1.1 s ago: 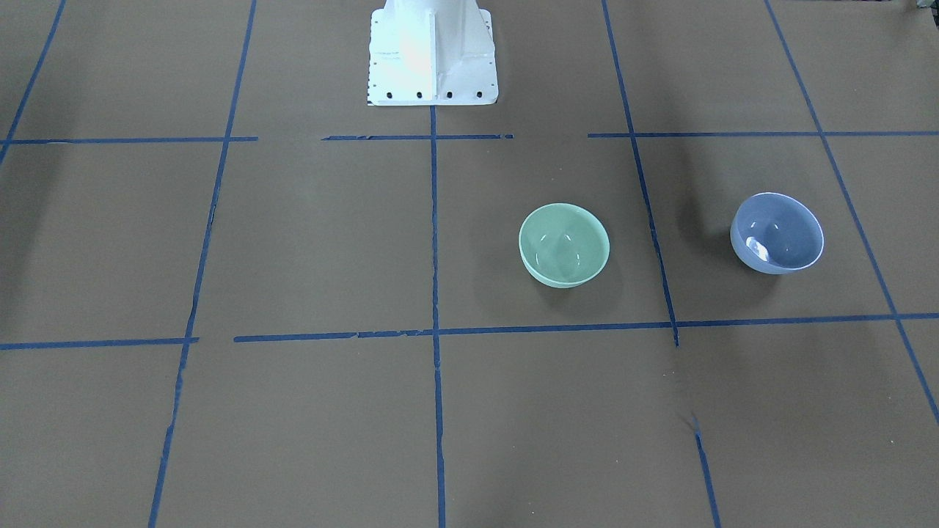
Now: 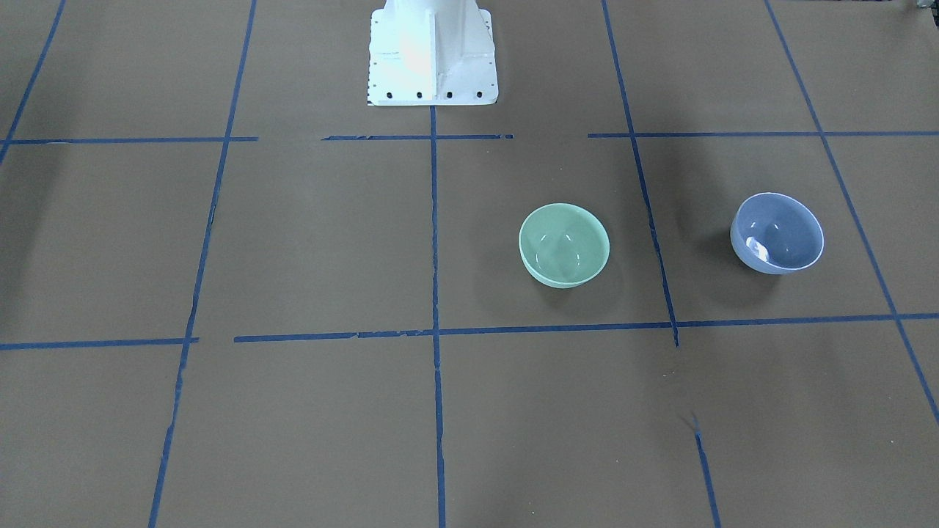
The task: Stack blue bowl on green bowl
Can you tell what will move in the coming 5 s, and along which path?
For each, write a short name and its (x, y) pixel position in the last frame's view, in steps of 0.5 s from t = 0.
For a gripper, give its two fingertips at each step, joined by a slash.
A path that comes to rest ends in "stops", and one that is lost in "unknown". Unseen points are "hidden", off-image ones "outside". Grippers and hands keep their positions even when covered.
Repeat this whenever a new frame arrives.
blue bowl: (776, 233) (776, 233) (776, 233) (776, 233) (774, 227) (794, 199) (835, 161) (821, 140) (677, 164) (624, 185) (580, 207)
robot's left gripper: outside (899, 220)/(851, 221) (847, 228)/(803, 227) (826, 228)/(784, 227) (805, 230)/(794, 229) (809, 201)/(807, 201) (893, 159)/(890, 159) (878, 137)/(875, 137) (713, 163)/(711, 163) (617, 199)/(615, 199) (603, 209)/(601, 209)

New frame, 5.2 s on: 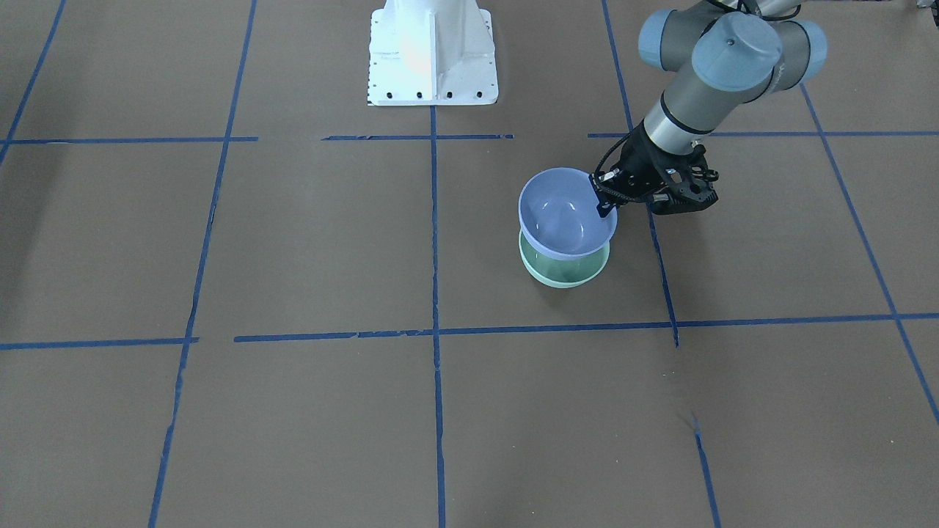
blue bowl: (566, 214) (566, 222) (566, 230) (566, 239) stops
robot's left gripper: (603, 211)/(601, 212) (607, 217)/(604, 217) (621, 220)/(595, 223) (644, 225)/(597, 227) (767, 250)/(709, 242) outside/(883, 233) outside outside outside stops

